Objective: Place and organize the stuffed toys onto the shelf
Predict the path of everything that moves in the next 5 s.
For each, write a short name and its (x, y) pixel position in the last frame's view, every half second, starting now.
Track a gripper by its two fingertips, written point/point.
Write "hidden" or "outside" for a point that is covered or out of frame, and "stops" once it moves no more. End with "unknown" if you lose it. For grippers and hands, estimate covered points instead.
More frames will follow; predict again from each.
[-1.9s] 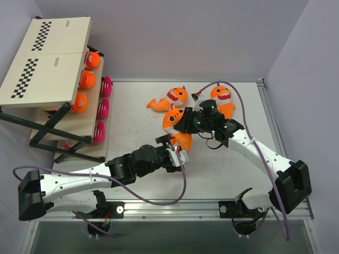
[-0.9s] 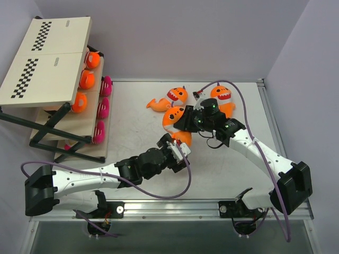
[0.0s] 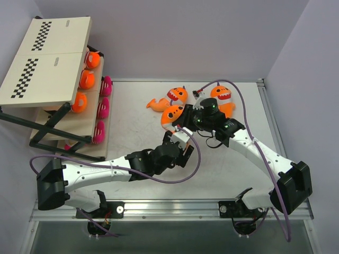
orange shark plush: (175, 125) (174, 124) (174, 124) (169, 121) (140, 58) (62, 33) (36, 32) (44, 31) (48, 29) (52, 29) (57, 28)
robot's left gripper: (176, 143)/(190, 153) (181, 146)/(182, 146) (181, 147)/(181, 147) (178, 139)/(179, 140) (162, 76)/(162, 76) (95, 40)/(96, 39) (64, 32)/(64, 32) (69, 28)/(70, 28) (69, 31)/(78, 28) (64, 30)/(80, 24) (44, 27)/(66, 18)
robot's right gripper: (173, 124)/(176, 125) (171, 124)/(178, 125) (175, 108)/(190, 111) (207, 93)/(225, 98) (216, 105)/(235, 110) (212, 107)/(231, 111) (205, 107)/(224, 109) (203, 106)/(222, 108) stops

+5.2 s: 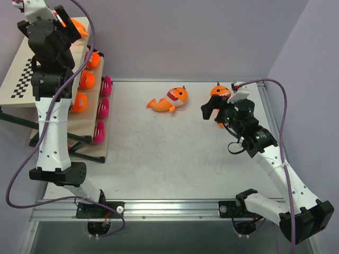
orange shark plush: (59, 28) (57, 27) (55, 26) (54, 25) (54, 24) (51, 23) stops
robot's left gripper: (43, 29)/(66, 20) (66, 36)/(82, 30) (75, 34)/(86, 29) (77, 32)/(82, 29) (79, 27)/(80, 26) (77, 27)/(78, 26) (74, 27)/(77, 25) (69, 29)/(82, 20) (58, 36)/(81, 26) (115, 83)/(137, 91) (146, 125)/(160, 138)
robot's right gripper: (202, 107)/(220, 108) (203, 109)/(221, 110) (205, 108)/(223, 109) (206, 109)/(224, 110) (206, 109)/(225, 110) (207, 109)/(225, 110) (207, 109)/(225, 110) (207, 109)/(225, 110) (212, 110)/(231, 113) (224, 109)/(242, 117) (235, 111)/(246, 121)

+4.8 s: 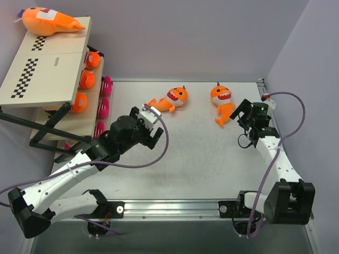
orange shark plush: (222, 103) (222, 102) (221, 102) (219, 102) (205, 108) (191, 111) (175, 117) (165, 121) stops
robot's left gripper: (145, 120)/(160, 134) (144, 129)/(159, 141) (132, 128)/(150, 136) (132, 128)/(150, 135) (134, 128)/(152, 135) (144, 128)/(160, 140) (163, 138)/(173, 157) (170, 135)/(178, 154) (172, 132)/(180, 148) (175, 137)/(175, 138) (173, 136)/(173, 137)
robot's right gripper: (233, 114)/(246, 123) (231, 107)/(242, 116) (225, 102)/(234, 108) (218, 103)/(224, 106) (207, 109)/(208, 109) (193, 114)/(194, 115) (177, 119)/(178, 120) (169, 123)/(170, 124) (166, 124)/(167, 125) (166, 125)/(167, 125) (167, 115)/(178, 119)

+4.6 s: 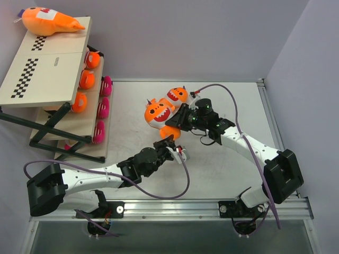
orange shark plush: (163, 120) (164, 122) (165, 124) (137, 74) (86, 37) (44, 44) (31, 54) (34, 50) stops
robot's left gripper: (174, 137)/(174, 137) (173, 137)/(173, 138) (174, 124)/(175, 124) (151, 65)/(151, 65) (96, 21)/(97, 22) (55, 32)/(56, 32) (58, 53)/(58, 54) (68, 48)/(70, 48) (56, 44)/(75, 49) (26, 48)/(50, 41) (35, 61)/(54, 49)
robot's right gripper: (166, 124)/(168, 125) (171, 110)/(184, 114) (201, 96)/(217, 101) (212, 105)/(231, 109) (211, 109)/(229, 112) (206, 116)/(224, 118) (202, 118)/(219, 120) (202, 118)/(219, 121) (201, 118)/(218, 120) (201, 116)/(218, 117) (201, 119)/(218, 119)

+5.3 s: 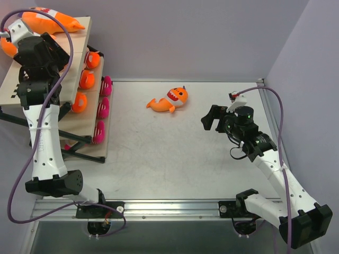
orange shark plush: (31, 47) (29, 47) (34, 43) (38, 39) stops
robot's left gripper: (44, 64)/(61, 52) (52, 58)/(59, 53) (59, 50)/(59, 50) (64, 43)/(64, 43) (62, 43)/(65, 40) (55, 44)/(64, 34) (46, 42)/(64, 29) (89, 77)/(111, 81) (119, 117)/(136, 127) (131, 132)/(147, 141) (121, 130)/(139, 138)
robot's right gripper: (202, 119)/(218, 120) (202, 120)/(219, 120) (202, 120)/(218, 120) (201, 120)/(218, 121) (202, 120)/(218, 121) (202, 120)/(218, 121) (203, 119)/(219, 120) (205, 117)/(222, 119) (205, 120)/(220, 125) (199, 117)/(213, 122) (186, 108)/(198, 114)

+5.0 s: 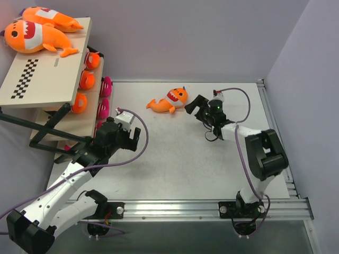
orange shark plush: (170, 100) (170, 99) (170, 99) (175, 104) (180, 130) (179, 132) (179, 131) (179, 131) (180, 131) (176, 118) (171, 126)
robot's left gripper: (121, 130)/(139, 138) (120, 130)/(138, 137) (120, 130)/(137, 137) (122, 131)/(139, 138) (124, 131)/(141, 139) (125, 132)/(141, 140) (125, 132)/(142, 140) (126, 133)/(143, 141) (135, 134)/(149, 144) (146, 137)/(160, 144) (148, 126)/(162, 127)
robot's right gripper: (185, 106)/(196, 113) (176, 96)/(186, 104) (179, 96)/(179, 97) (185, 100)/(185, 100) (190, 123)/(191, 123) (189, 120)/(198, 123) (184, 118)/(194, 123) (182, 122)/(187, 125) (184, 122)/(185, 123) (180, 107)/(181, 108) (173, 114)/(174, 114)

